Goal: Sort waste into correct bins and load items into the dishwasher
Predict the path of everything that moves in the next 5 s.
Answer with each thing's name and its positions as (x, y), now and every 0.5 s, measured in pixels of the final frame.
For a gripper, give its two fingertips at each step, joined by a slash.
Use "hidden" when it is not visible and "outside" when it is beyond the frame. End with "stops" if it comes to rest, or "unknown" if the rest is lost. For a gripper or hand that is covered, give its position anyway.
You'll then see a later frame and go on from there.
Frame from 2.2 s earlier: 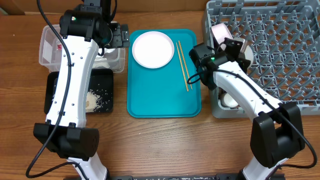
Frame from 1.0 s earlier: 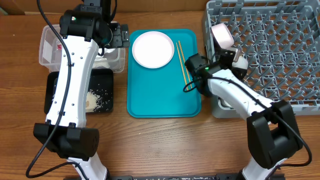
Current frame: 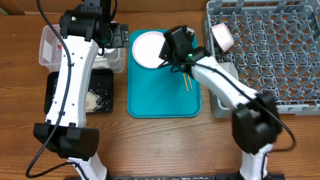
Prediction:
pink plate: (153, 50) (153, 50) (149, 62) (159, 50) (205, 35) (251, 19) (255, 22) (250, 31) (250, 37) stops
robot's right gripper: (165, 50)/(178, 56) (166, 62)/(172, 66) (170, 69)/(170, 69) (187, 49)/(187, 49) (270, 13)/(270, 13) (300, 10)/(300, 10) (287, 17)/(287, 17) (277, 25)/(277, 25) (254, 32)/(282, 29) (209, 12)/(229, 12) (167, 59)/(181, 55)

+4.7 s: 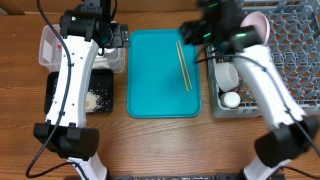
wooden chopstick: (182, 66) (182, 66) (182, 66) (180, 69) (190, 43) (236, 27) (256, 53) (248, 77) (243, 82) stops
robot's right gripper: (177, 34)/(196, 31) (170, 68)/(184, 64) (175, 78)/(188, 75) (183, 83)/(184, 83) (182, 62)/(182, 62) (241, 36)/(242, 36) (261, 75)/(261, 75) (250, 86)/(258, 86) (230, 74)/(256, 74) (196, 47)/(216, 43) (184, 71)/(198, 66)

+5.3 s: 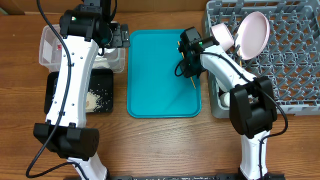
wooden chopstick: (186, 65) (185, 66) (186, 44) (241, 37) (251, 74) (248, 77) (245, 80) stops
robot's right gripper: (188, 73)/(194, 71) (191, 76)/(191, 76) (192, 55)/(192, 55) (249, 41)/(249, 41) (252, 80)/(252, 80) (249, 84)/(262, 85) (246, 58)/(269, 61) (245, 54)/(276, 62) (250, 56)/(281, 62) (234, 87)/(260, 86) (228, 102)/(252, 100)

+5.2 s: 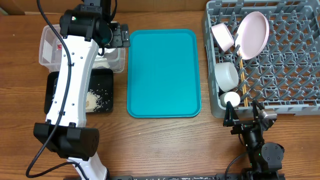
robot's left gripper: (96, 44)/(124, 40) (96, 44)/(124, 40) (95, 43)/(123, 40) (97, 21)/(128, 22) (91, 79)/(119, 82) (89, 101)/(116, 102) (90, 106)/(116, 106) stops

